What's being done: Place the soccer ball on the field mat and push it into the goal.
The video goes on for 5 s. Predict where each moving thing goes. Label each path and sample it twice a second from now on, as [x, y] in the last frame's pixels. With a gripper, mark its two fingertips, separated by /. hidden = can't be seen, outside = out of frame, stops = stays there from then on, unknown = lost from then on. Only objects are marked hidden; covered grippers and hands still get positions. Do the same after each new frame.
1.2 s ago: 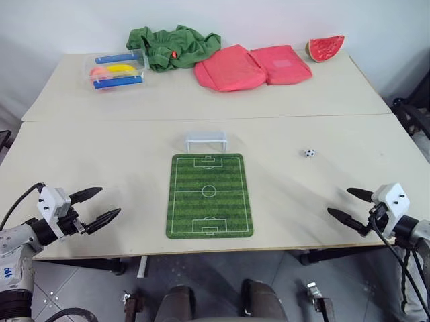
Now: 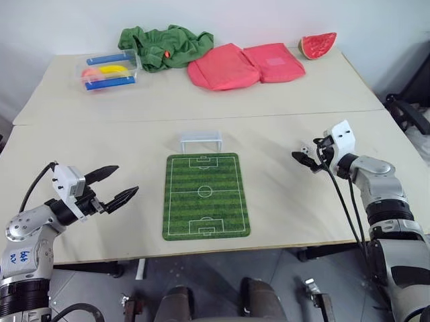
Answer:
small soccer ball: [304, 151] [298, 148] [280, 154] [217, 200] [200, 223] [201, 225] [202, 228] [200, 227] [200, 227] [198, 222] [197, 215]
left gripper: [119, 166]/[139, 187] [118, 165]/[139, 185] [120, 167]/[139, 189] [126, 184]/[140, 210] [128, 203]/[139, 232] [130, 199]/[141, 228] [132, 195]/[144, 225] [132, 192]/[144, 221] [135, 191]/[147, 219] stops
right gripper: [313, 140]/[292, 154] [305, 144]/[287, 153] [280, 151]/[272, 158] [213, 195]/[213, 208] [195, 217]/[198, 230] [195, 213]/[199, 234] [196, 209]/[200, 239] [191, 198]/[196, 226] [201, 221]/[202, 230] [200, 224]/[200, 228] [195, 219]/[195, 223]

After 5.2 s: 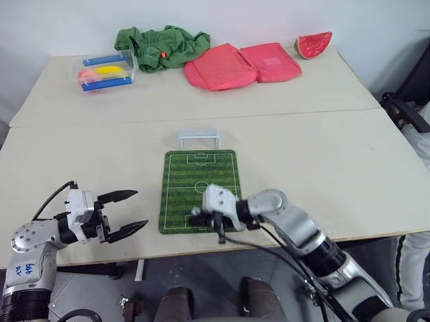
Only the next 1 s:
small soccer ball: [196, 212] [195, 155] [198, 134]
left gripper: [138, 192]/[148, 220] [136, 175]/[148, 203] [134, 164]/[147, 191]
right gripper: [193, 217]/[193, 221] [212, 147]/[211, 150] [222, 121]/[221, 125]

